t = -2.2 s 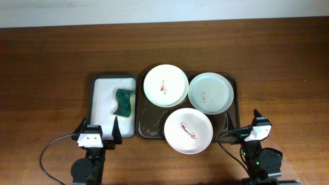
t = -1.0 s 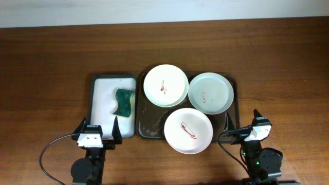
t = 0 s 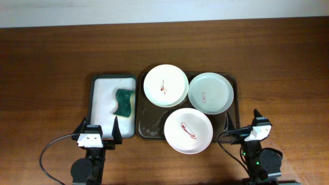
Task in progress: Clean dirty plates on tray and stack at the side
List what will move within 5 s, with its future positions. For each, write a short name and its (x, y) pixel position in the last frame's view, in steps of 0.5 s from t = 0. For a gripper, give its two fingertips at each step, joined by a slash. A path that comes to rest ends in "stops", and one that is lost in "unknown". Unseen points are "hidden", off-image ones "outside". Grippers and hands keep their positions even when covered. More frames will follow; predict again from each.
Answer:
robot's left gripper: (88, 118)/(115, 118) (88, 118)/(115, 118) (86, 119)/(115, 119) (85, 114)/(114, 114) (89, 102)/(118, 104) (102, 91)/(126, 91) (109, 103)/(130, 102) (114, 102)/(134, 103) (117, 104)/(129, 104) (122, 105)/(123, 105) (120, 105)/(120, 105)
robot's right gripper: (228, 113)/(254, 111) (228, 113)/(254, 111) (228, 114)/(254, 112) (230, 109)/(257, 110) (228, 99)/(255, 100) (221, 100)/(247, 101) (221, 100)/(246, 101) (221, 100)/(246, 101) (221, 100)/(246, 101) (218, 108)/(238, 109) (213, 120)/(223, 120)

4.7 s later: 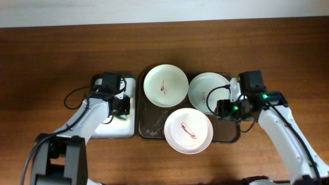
green and yellow sponge: (122, 107) (122, 106) (122, 105) (125, 105) (142, 106) (174, 110) (183, 115) (186, 116) (185, 119) (187, 125) (184, 121)
pink plate: (188, 131) (188, 131) (188, 131) (187, 128) (184, 124) stops
robot's left gripper: (122, 108)/(122, 108) (121, 105)/(121, 105) (122, 106)/(122, 106) (122, 106)/(122, 106) (137, 103)/(137, 103) (177, 110)/(177, 110) (185, 116)/(185, 116) (182, 116)/(182, 116) (179, 116)/(179, 116) (189, 126)/(189, 126) (177, 115)/(177, 115)
robot's right gripper: (215, 113)/(230, 114) (211, 122)/(220, 123) (208, 128)/(211, 129) (208, 128)/(208, 128) (205, 123)/(205, 123) stops

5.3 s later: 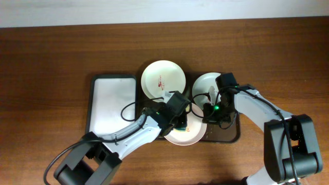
green and yellow sponge: (181, 119) (188, 121) (187, 117) (185, 116) (189, 123) (186, 116) (176, 110) (171, 108) (178, 115) (184, 121) (188, 121)
robot's left gripper: (181, 118)/(181, 118) (188, 120)/(188, 120) (179, 117)/(179, 117) (179, 115)/(179, 115) (188, 124)/(188, 124) (187, 116)/(187, 116) (172, 114)/(172, 114) (162, 104)/(162, 104) (162, 107)/(162, 107) (182, 120)/(182, 120) (184, 120)/(184, 120)
robot's right gripper: (204, 122)/(204, 122) (204, 122)/(204, 122) (203, 122)/(203, 122) (203, 122)/(203, 122) (204, 122)/(204, 122) (204, 122)/(204, 122) (203, 122)/(203, 122) (204, 121)/(204, 121) (197, 120)/(204, 121) (202, 117)/(202, 117) (202, 118)/(202, 118)

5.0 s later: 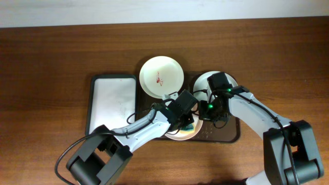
green and yellow sponge: (188, 121) (178, 124) (179, 124) (180, 124) (168, 118) (152, 111) (137, 103) (131, 104) (125, 106) (123, 107) (123, 108)
pink plate: (179, 118) (179, 118) (179, 117) (179, 116) (179, 116) (180, 115) (180, 115) (187, 109) (195, 102) (190, 92) (185, 83)
robot's left gripper: (184, 120)/(184, 120) (172, 124)/(172, 124) (184, 120)/(184, 120) (181, 124)/(181, 124) (179, 118)/(179, 118) (168, 107)/(168, 107) (134, 101)/(134, 101) (121, 100)/(121, 100) (123, 107)/(123, 107) (120, 109)/(125, 108) (119, 109)/(127, 108)
robot's right gripper: (202, 118)/(202, 118) (202, 118)/(202, 118) (203, 118)/(203, 118) (203, 118)/(203, 118) (203, 118)/(203, 118) (202, 118)/(204, 119) (201, 119)/(203, 119) (200, 118)/(200, 118) (218, 100)/(218, 100) (208, 88)/(208, 87) (208, 84)/(208, 84)

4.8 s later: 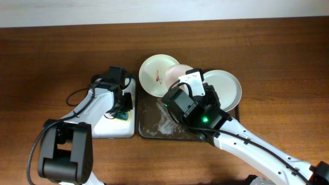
green and yellow sponge: (122, 108) (123, 108) (123, 106) (122, 107) (122, 107) (122, 107) (122, 107) (122, 107) (122, 107) (122, 104) (120, 90)
pink plate: (184, 84) (186, 81) (227, 76) (272, 86) (270, 93) stops
pale blue plate: (218, 91) (218, 91) (218, 91) (218, 91) (218, 91) (218, 91) (217, 92) (213, 100) (196, 109) (191, 111) (191, 112)
robot's left gripper: (119, 109)/(126, 108) (118, 110)/(128, 108) (122, 108)/(122, 108) (119, 108)/(125, 107) (116, 108)/(128, 106) (115, 109)/(129, 106) (115, 109)/(129, 106) (115, 109)/(129, 106) (117, 108)/(127, 107) (121, 107)/(121, 107) (117, 93)/(117, 93)
robot's right gripper: (207, 85)/(207, 85) (211, 83)/(211, 83) (252, 85)/(252, 85) (291, 103)/(291, 103) (282, 98)/(286, 103) (244, 90)/(252, 94) (238, 94)/(239, 94) (236, 104)/(236, 104) (217, 114)/(217, 114) (213, 114)/(213, 114) (213, 114)/(213, 114)

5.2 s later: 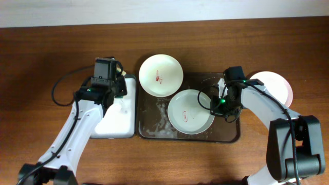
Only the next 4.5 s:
green and yellow sponge: (119, 84) (114, 67) (113, 65) (136, 78) (159, 91) (180, 106) (188, 114) (185, 109) (183, 112) (173, 108)
robot's left gripper: (115, 83)/(115, 83) (110, 69)/(110, 69) (109, 68)/(109, 68) (116, 97)/(116, 97) (133, 96)/(133, 96) (182, 107)/(182, 107) (190, 114)/(190, 114) (175, 112)/(175, 112) (185, 111)/(185, 111) (172, 109)/(172, 109)

